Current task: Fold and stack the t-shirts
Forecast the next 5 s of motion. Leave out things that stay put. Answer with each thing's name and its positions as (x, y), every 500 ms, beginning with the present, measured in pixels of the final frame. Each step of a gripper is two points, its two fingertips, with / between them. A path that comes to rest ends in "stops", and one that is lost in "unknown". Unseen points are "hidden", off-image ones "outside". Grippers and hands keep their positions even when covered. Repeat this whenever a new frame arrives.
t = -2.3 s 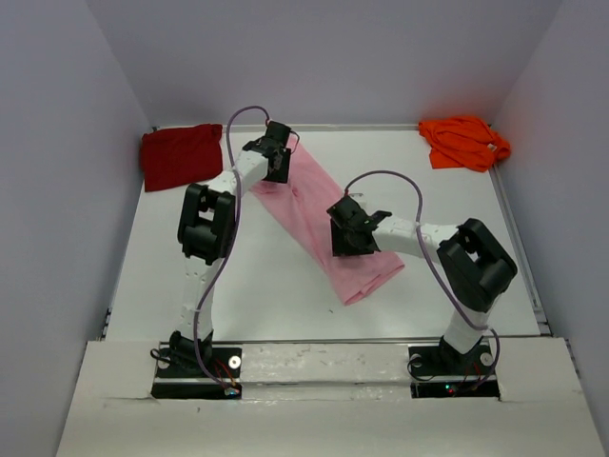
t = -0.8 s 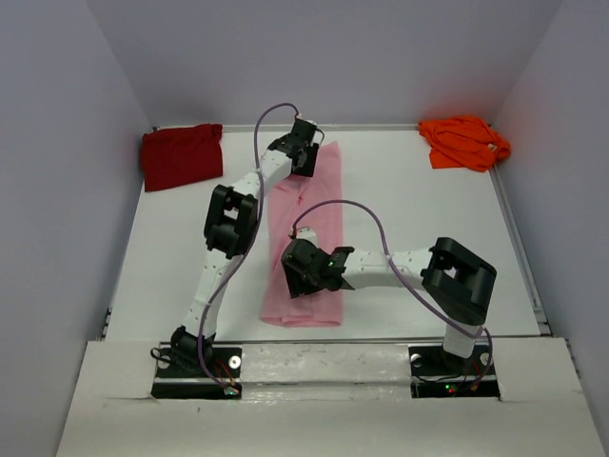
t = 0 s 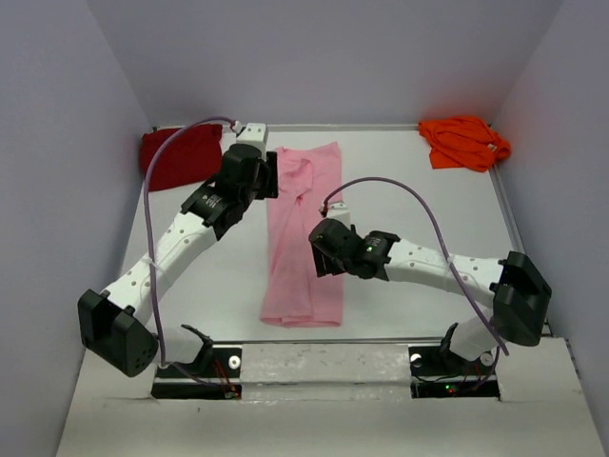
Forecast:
pink t-shirt: (304, 237) (304, 237) (304, 237) (304, 237) (304, 237) (304, 237) (304, 237) (304, 236) (304, 229) (304, 222) (309, 213)
left gripper: (256, 198)/(276, 197) (253, 247)/(269, 243) (259, 259)/(276, 255) (256, 253)/(273, 249) (243, 252)/(257, 248) (240, 253)/(254, 248) (243, 254)/(256, 250) (245, 255)/(258, 251) (246, 256)/(259, 251) stops
right gripper: (319, 276)/(338, 273) (338, 281)/(356, 279) (335, 282)/(353, 280) (315, 268)/(333, 264) (295, 246)/(313, 241) (294, 219)/(312, 216) (309, 183)/(328, 180) (304, 195)/(322, 191) (298, 196)/(317, 192) (293, 198)/(311, 194) (305, 193)/(323, 190)

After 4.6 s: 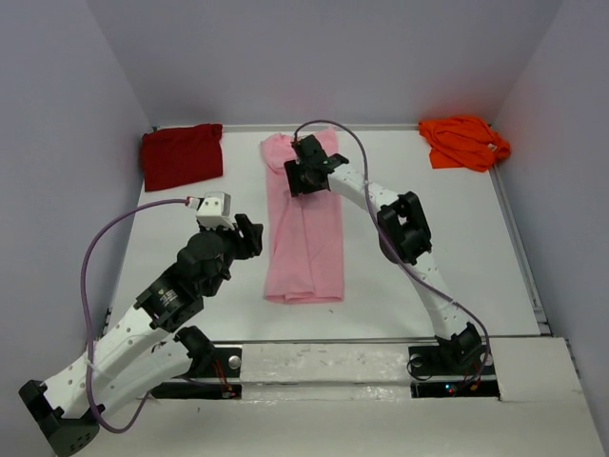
pink t-shirt: (304, 219) (311, 211) (317, 204) stops
left gripper: (246, 257)/(260, 252) (249, 258)/(263, 254) (252, 260)/(267, 255) (253, 254)/(270, 253) (254, 253)/(274, 254) (261, 273)/(281, 275) (262, 274)/(282, 275) (265, 271)/(283, 273) (265, 272)/(283, 275) (269, 270)/(281, 273) (277, 270)/(282, 271)
right gripper: (293, 196)/(311, 192) (310, 192)/(328, 189) (326, 188)/(345, 185) (344, 229)/(363, 226) (357, 268)/(375, 266) (350, 275)/(368, 272) (347, 274)/(366, 272) (345, 275)/(363, 273) (337, 285)/(355, 282) (336, 289)/(348, 287) (341, 290)/(346, 290)

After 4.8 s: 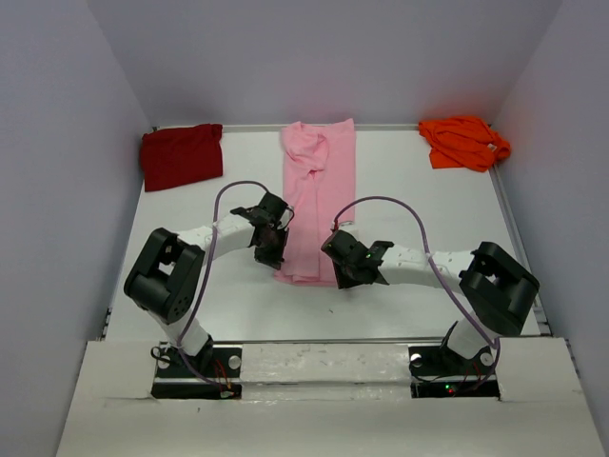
pink t-shirt: (318, 203) (320, 209) (323, 216) (323, 214) (323, 204) (322, 194) (322, 192) (322, 182) (322, 173) (322, 167) (321, 166)
left gripper: (274, 268)/(279, 269) (281, 272)/(285, 274) (287, 277)/(292, 278) (280, 270)/(285, 271) (277, 250)/(282, 250) (278, 227)/(283, 227) (279, 213)/(283, 213) (286, 185)/(291, 185) (283, 170)/(288, 170) (282, 161)/(287, 161) (284, 161)/(290, 160)
right gripper: (340, 288)/(344, 288) (344, 293)/(348, 292) (348, 297)/(352, 296) (349, 291)/(354, 291) (347, 274)/(351, 274) (353, 246)/(357, 246) (347, 225)/(352, 225) (346, 201)/(351, 201) (346, 184)/(351, 184) (345, 172)/(350, 172) (341, 172)/(348, 172)

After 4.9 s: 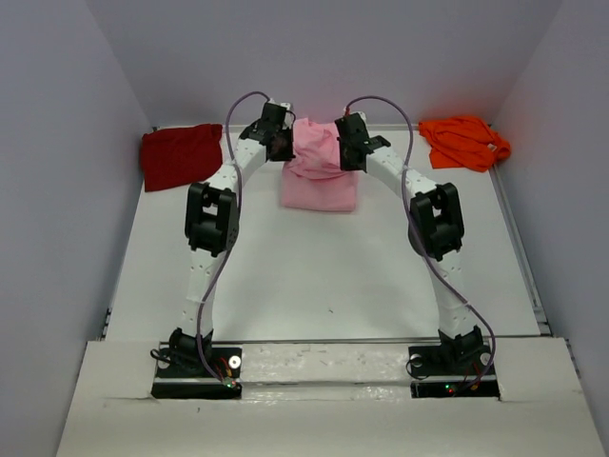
pink t-shirt: (322, 166) (321, 166) (321, 167) (321, 167) (321, 167) (324, 168) (329, 170) (333, 173) (334, 195) (333, 213) (330, 216)
left gripper: (286, 161)/(291, 161) (276, 159)/(288, 158) (267, 160)/(286, 159) (282, 197)/(301, 196) (282, 204)/(301, 204) (285, 208)/(300, 208) (289, 209)/(299, 209) (292, 211)/(297, 211) (292, 228)/(296, 228) (287, 238)/(292, 238) (290, 227)/(295, 226)
right gripper: (342, 170)/(346, 170) (341, 177)/(353, 177) (340, 185)/(359, 184) (329, 208)/(348, 206) (329, 208)/(348, 206) (332, 211)/(347, 210) (337, 216)/(347, 215) (343, 222)/(348, 222) (350, 247)/(355, 246) (361, 259)/(365, 259) (359, 250)/(364, 250)

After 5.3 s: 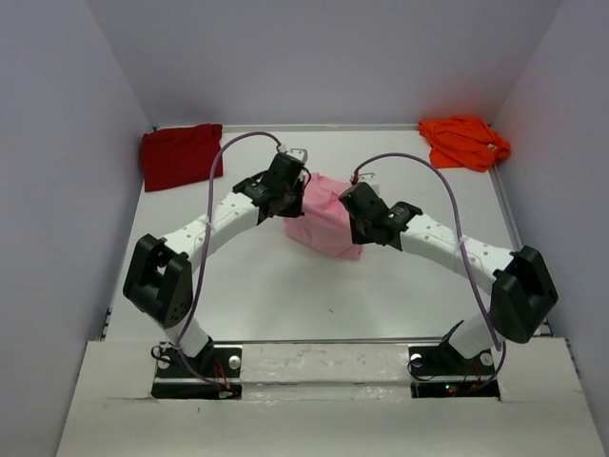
pink t-shirt: (328, 216) (331, 201) (335, 189) (334, 185) (336, 176) (337, 170) (336, 169) (334, 173) stops
left gripper: (297, 216)/(302, 216) (297, 196)/(302, 195) (302, 176)/(307, 175) (304, 167)/(309, 167) (306, 159)/(311, 158) (306, 165)/(311, 164) (300, 169)/(309, 169) (288, 158)/(305, 157) (290, 165)/(306, 164) (293, 174)/(310, 174) (296, 182)/(313, 183)
right gripper: (354, 243)/(359, 243) (356, 222)/(360, 222) (362, 198)/(366, 199) (358, 191)/(362, 192) (357, 178)/(362, 180) (358, 177)/(363, 178) (357, 178)/(367, 180) (356, 175)/(373, 177) (355, 178)/(372, 179) (346, 187)/(364, 187) (337, 199)/(356, 197)

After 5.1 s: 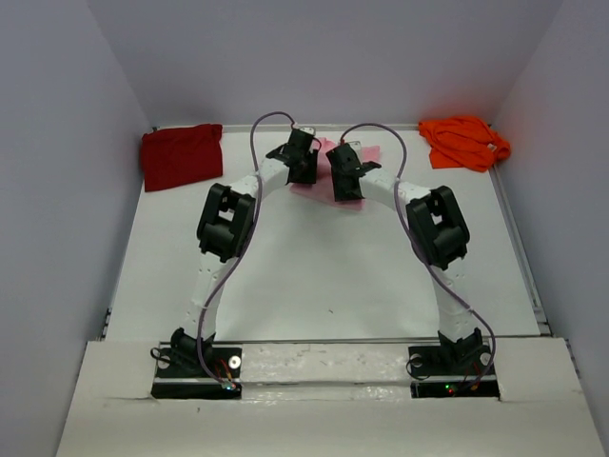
pink t-shirt: (334, 173) (334, 185) (333, 210) (333, 225) stops
left gripper: (297, 183)/(314, 184) (296, 198)/(313, 200) (296, 231)/(314, 234) (296, 247)/(314, 251) (295, 240)/(312, 242) (294, 233)/(311, 234) (293, 229)/(310, 229) (293, 231)/(310, 231) (295, 233)/(308, 233) (299, 234)/(305, 234) (297, 228)/(302, 228)
right gripper: (336, 201)/(355, 199) (339, 218)/(358, 216) (345, 253)/(364, 251) (349, 267)/(367, 265) (349, 250)/(367, 248) (348, 232)/(367, 231) (349, 222)/(366, 221) (349, 222)/(366, 221) (349, 222)/(363, 221) (352, 222)/(359, 222) (352, 216)/(357, 216)

